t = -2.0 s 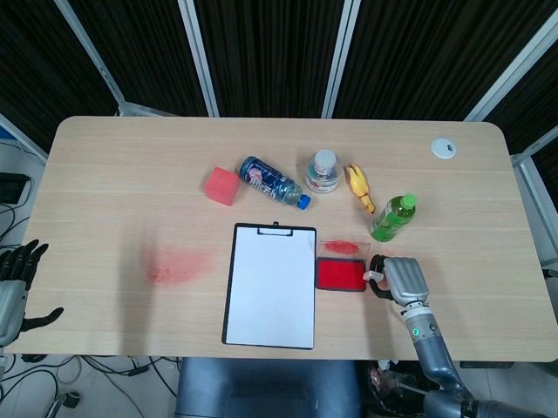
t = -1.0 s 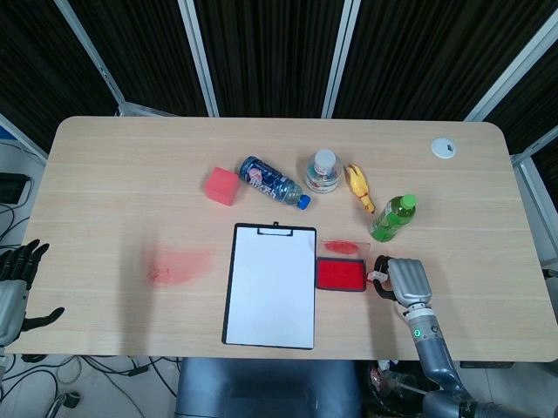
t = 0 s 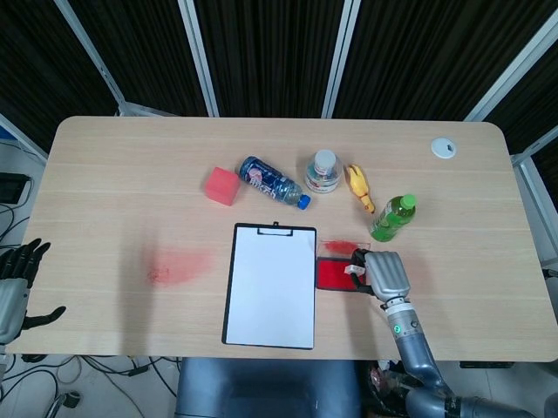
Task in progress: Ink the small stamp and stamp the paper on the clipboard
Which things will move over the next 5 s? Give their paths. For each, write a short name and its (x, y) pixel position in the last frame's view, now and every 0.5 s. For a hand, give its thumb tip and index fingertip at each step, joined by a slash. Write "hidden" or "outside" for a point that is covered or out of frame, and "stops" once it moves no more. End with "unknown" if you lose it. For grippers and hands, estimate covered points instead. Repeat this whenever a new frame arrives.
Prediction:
small white stamp: (354, 271) (339, 276) (334, 278) (333, 271) (333, 270) (334, 273) (334, 273) (311, 269) (296, 267) (291, 271) (291, 273)
right robot hand: (353, 275)/(354, 265) (338, 281)/(339, 270) (333, 282)/(334, 272) (332, 275)/(333, 265) (332, 275)/(334, 264) (333, 277)/(335, 266) (333, 277)/(335, 266) (312, 274)/(313, 263) (297, 273)/(297, 261) (291, 275)/(292, 264) (291, 278)/(292, 267)

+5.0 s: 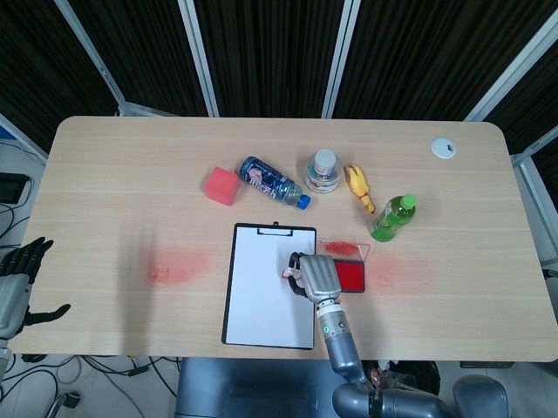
robot's right hand: (300, 275) (302, 276) (303, 279) stops

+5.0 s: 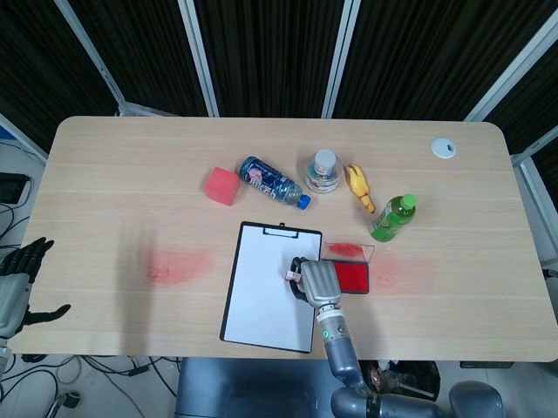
small white stamp: (293, 277) (289, 265) (323, 256) (364, 267) (384, 275) (391, 278) (390, 280) (391, 282) stops
right robot hand: (292, 281)/(294, 271) (289, 270)/(290, 258) (321, 261)/(323, 249) (363, 272)/(366, 260) (383, 280)/(386, 268) (389, 283)/(394, 271) (388, 284)/(393, 273) (389, 286)/(393, 274) stops

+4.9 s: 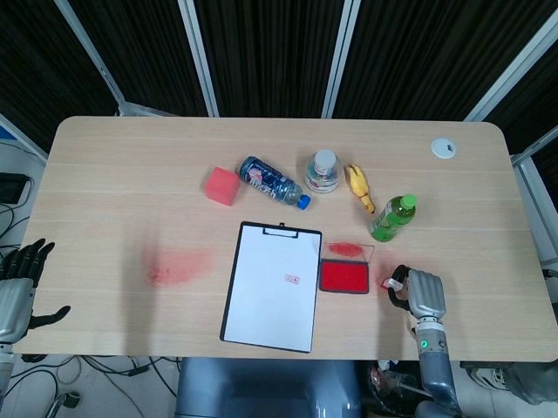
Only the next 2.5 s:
right robot hand: (391, 289)/(394, 278) (391, 291)/(394, 280) (391, 293)/(394, 281) (390, 295)/(391, 277) (388, 302)/(397, 256) (434, 305)/(444, 244)

